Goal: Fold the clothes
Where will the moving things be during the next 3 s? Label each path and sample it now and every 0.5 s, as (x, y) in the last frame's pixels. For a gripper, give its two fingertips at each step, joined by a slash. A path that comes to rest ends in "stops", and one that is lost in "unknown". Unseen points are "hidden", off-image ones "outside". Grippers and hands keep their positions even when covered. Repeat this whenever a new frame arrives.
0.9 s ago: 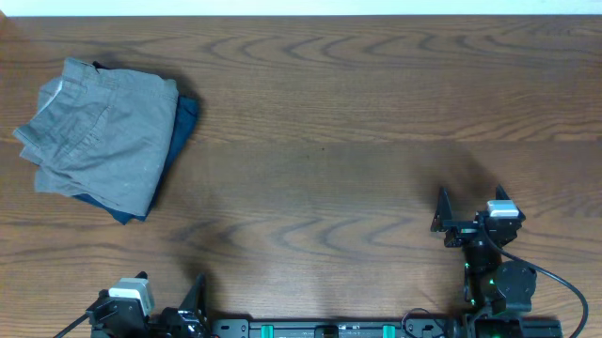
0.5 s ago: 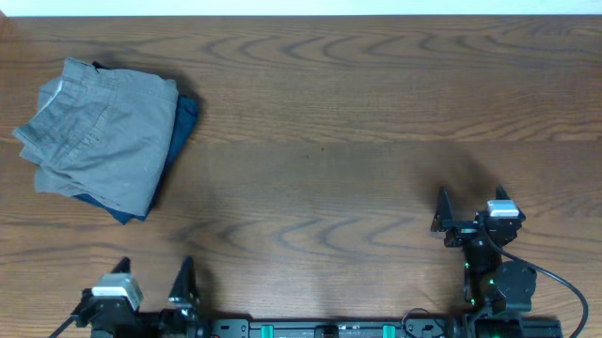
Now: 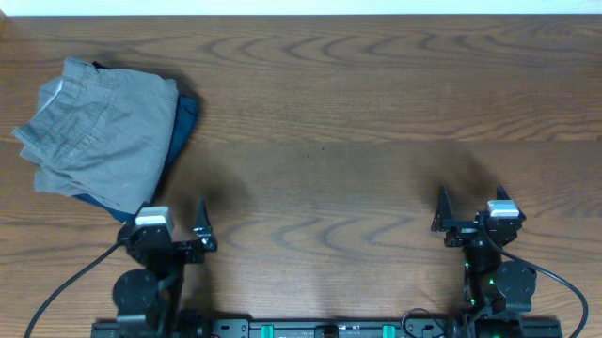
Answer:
robot's left gripper: (151, 201)/(203, 198) (162, 189)/(212, 190) stops

